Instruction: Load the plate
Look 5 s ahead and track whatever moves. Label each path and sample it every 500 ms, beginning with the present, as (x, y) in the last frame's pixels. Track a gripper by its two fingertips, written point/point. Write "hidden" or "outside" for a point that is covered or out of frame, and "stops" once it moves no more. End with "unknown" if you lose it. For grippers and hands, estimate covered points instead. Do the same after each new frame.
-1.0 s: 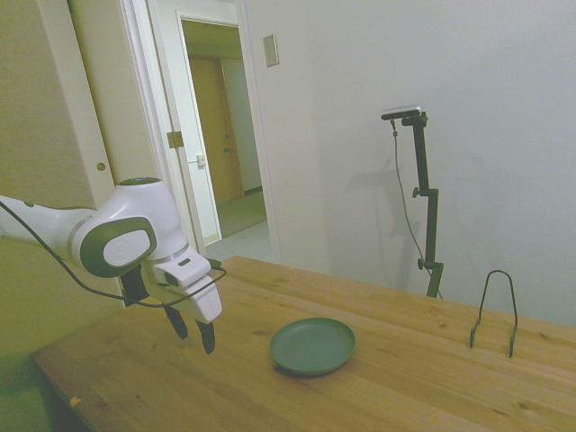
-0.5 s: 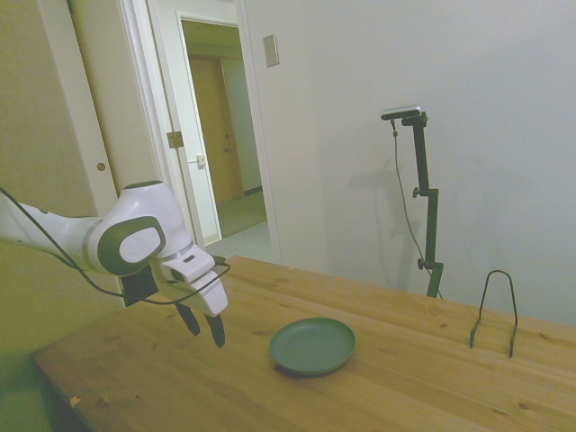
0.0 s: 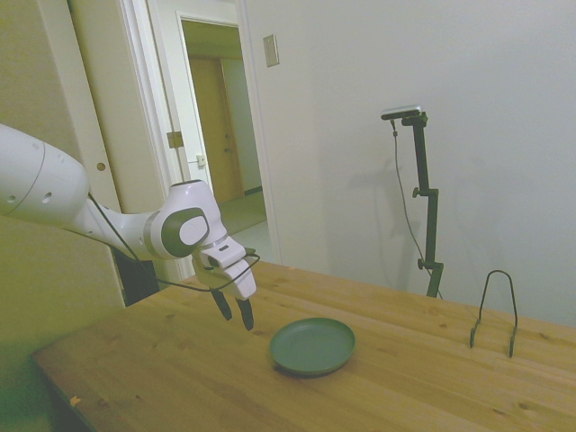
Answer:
green plate: (312, 347) (312, 347) (312, 347) (311, 348) (307, 352) (304, 357) (294, 342) (308, 319) (339, 298) (371, 278) (389, 265)
gripper: (249, 325)/(230, 316) (272, 324)/(253, 317) (284, 335)/(265, 329) (283, 337)/(267, 331) (281, 336)/(274, 333) (278, 335)/(278, 335) (274, 311)/(274, 311) (262, 268)/(262, 268) (285, 253)/(285, 253) (346, 238)/(346, 238) (363, 232)/(363, 232)

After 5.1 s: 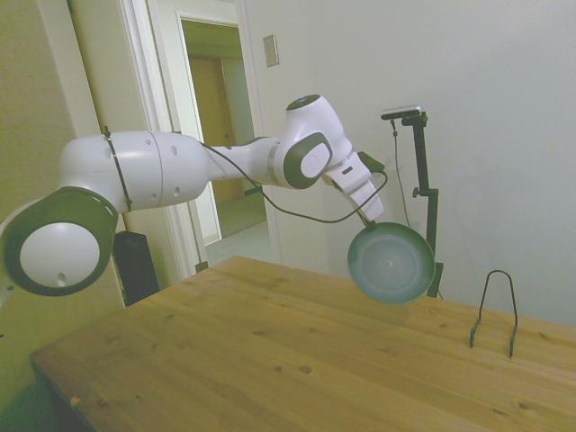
green plate: (392, 263) (433, 241) (452, 244) (473, 245) (489, 258) (498, 270) (503, 278) (500, 275) (506, 287) (512, 291) (507, 294)
gripper: (369, 227)/(369, 227) (411, 204)/(411, 204) (430, 205)/(430, 205) (452, 204)/(452, 204) (468, 215)/(468, 215) (483, 236)/(483, 236) (479, 234)/(479, 234) (479, 234)/(479, 233) (485, 244)/(485, 244) (488, 246)/(488, 246) (491, 250)/(488, 245)

